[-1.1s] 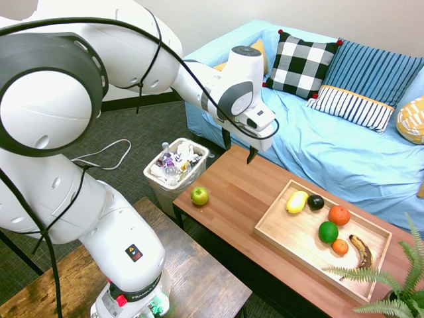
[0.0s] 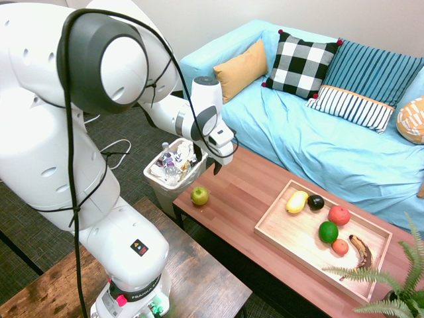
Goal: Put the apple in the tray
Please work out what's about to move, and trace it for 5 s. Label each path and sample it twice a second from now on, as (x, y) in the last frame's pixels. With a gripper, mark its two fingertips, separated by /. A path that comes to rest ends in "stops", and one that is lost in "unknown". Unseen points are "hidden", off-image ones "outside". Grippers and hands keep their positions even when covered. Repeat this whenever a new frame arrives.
green apple: (199, 195) (199, 195) (199, 195) (199, 196) (199, 196) (217, 191) (245, 184) (276, 193) (303, 204) (306, 217) (306, 228)
gripper: (216, 171)/(202, 159) (210, 188)/(196, 176) (208, 197)/(196, 185) (206, 199)/(194, 188) (207, 201)/(195, 189) (213, 192)/(203, 183) (250, 188)/(240, 177) (287, 200)/(276, 186) (310, 211)/(300, 197) (313, 230)/(304, 215) (309, 236)/(301, 221)

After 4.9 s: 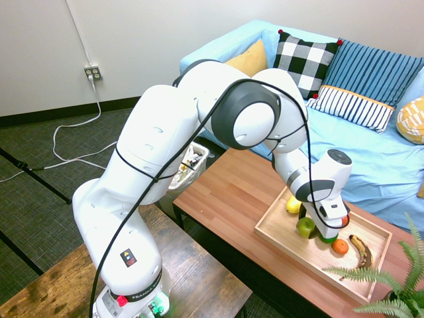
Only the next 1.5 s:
gripper: (310, 235)/(301, 221) (307, 236)/(299, 221) (304, 235)/(296, 220) (313, 230)/(303, 211)

